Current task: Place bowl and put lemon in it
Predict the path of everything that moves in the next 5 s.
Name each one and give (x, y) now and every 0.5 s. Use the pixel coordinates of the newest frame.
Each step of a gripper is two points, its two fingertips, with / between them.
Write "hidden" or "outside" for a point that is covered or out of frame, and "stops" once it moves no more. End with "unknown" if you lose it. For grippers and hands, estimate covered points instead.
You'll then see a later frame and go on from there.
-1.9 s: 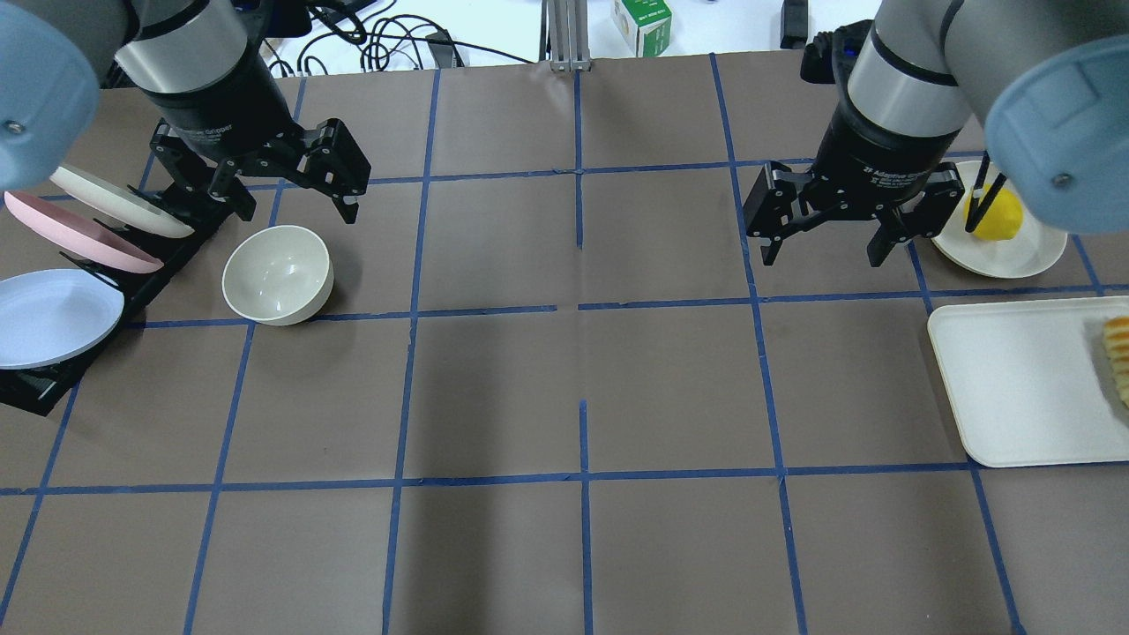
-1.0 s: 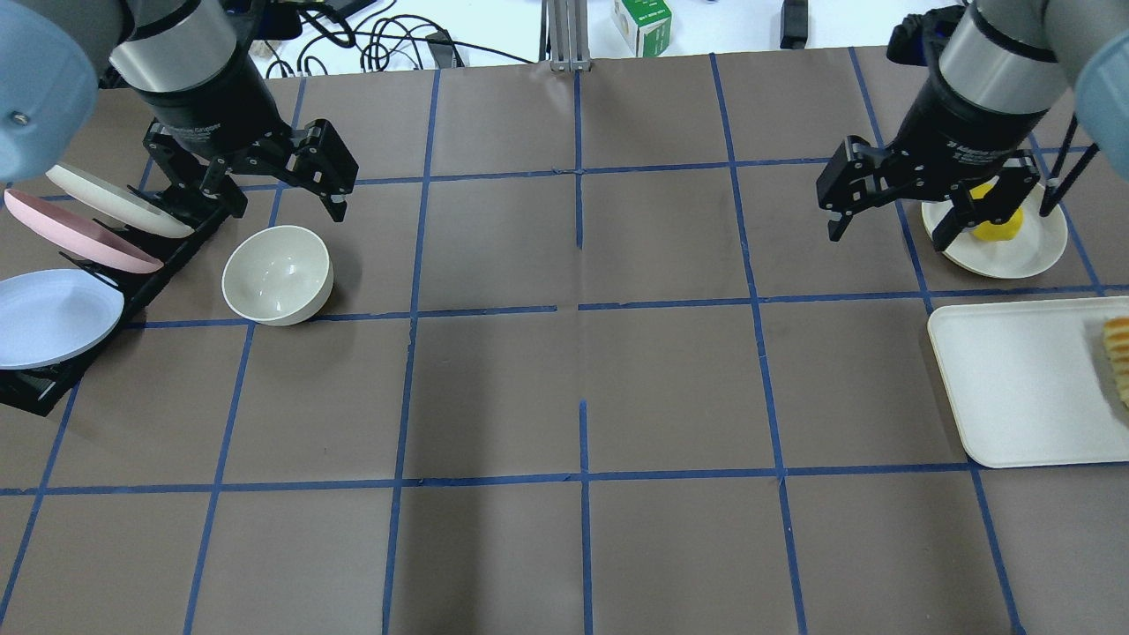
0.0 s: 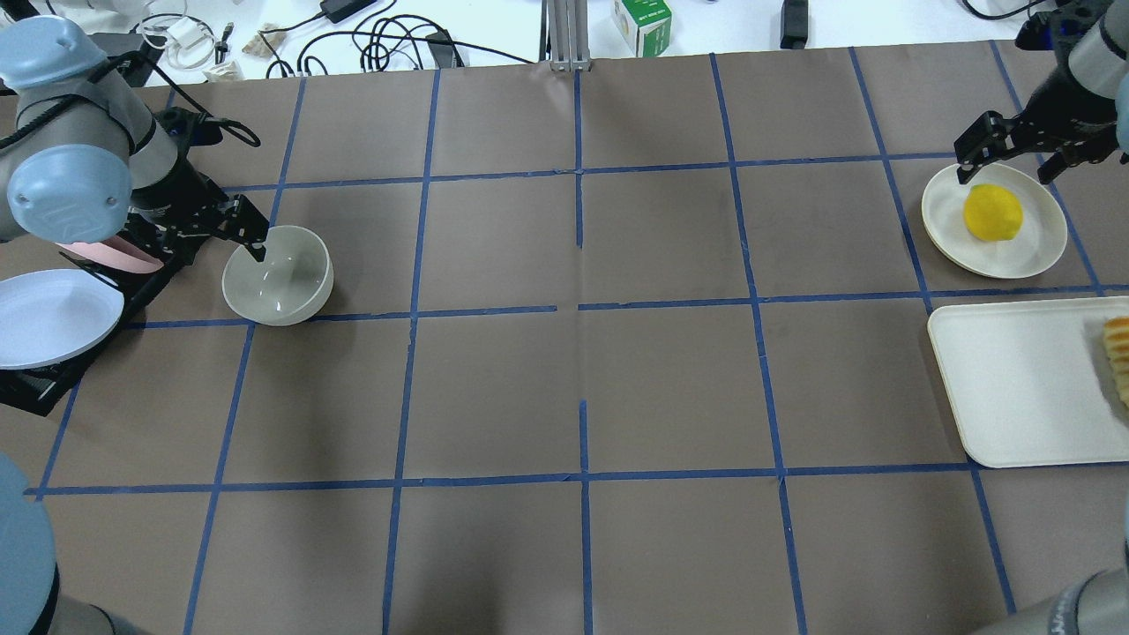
white bowl: (277, 275) (277, 275) (277, 275) (286, 267) (305, 257) (431, 238) (530, 249) (580, 269) (579, 279) stops
yellow lemon: (993, 213) (993, 213) (993, 213) (993, 213) (995, 212) (1018, 193) (982, 151) (913, 131) (832, 142) (734, 157) (651, 184)
robot's left gripper: (196, 261)/(261, 257) (210, 278)/(267, 279) (221, 284)/(258, 288) (250, 283)/(250, 283) (264, 264)/(264, 264) (385, 251)/(385, 251) (495, 266)/(495, 266) (533, 286)/(533, 286) (509, 276)/(541, 266) (410, 219)/(481, 209) (297, 198)/(380, 198)
robot's right gripper: (966, 176)/(1042, 176) (985, 156)/(1056, 150) (980, 176)/(1045, 172) (964, 197)/(1027, 195) (960, 207)/(1016, 205) (988, 196)/(1029, 194) (970, 138)/(1018, 139) (883, 127)/(934, 127) (803, 137)/(853, 137) (704, 155)/(753, 152) (620, 180)/(666, 181)

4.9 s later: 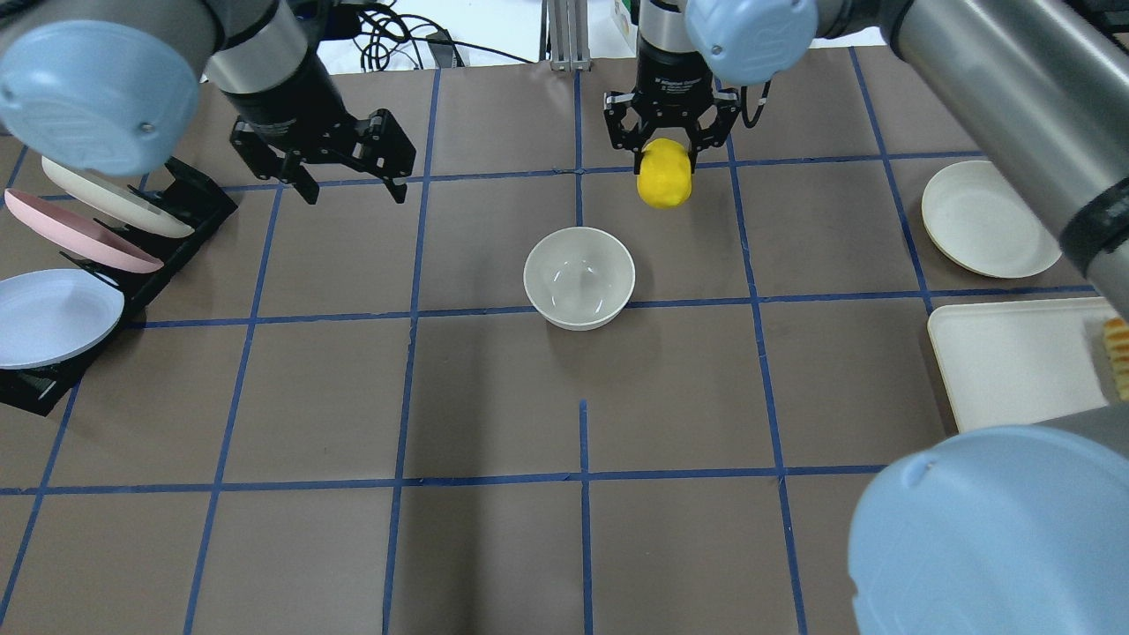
yellow lemon: (663, 173) (616, 217) (583, 255) (581, 273) (583, 281) stops
robot's left gripper: (320, 199)/(400, 196) (245, 214)/(334, 219) (233, 218)/(323, 218) (233, 227)/(324, 227) (236, 216)/(326, 216) (241, 215)/(331, 215) stops
robot's right gripper: (640, 172)/(687, 171) (577, 217)/(620, 216) (562, 253)/(602, 253) (564, 274)/(604, 275) (560, 272)/(610, 273) (564, 242)/(630, 244) (675, 170)/(755, 177) (775, 162)/(869, 165) (792, 169)/(889, 173) stops

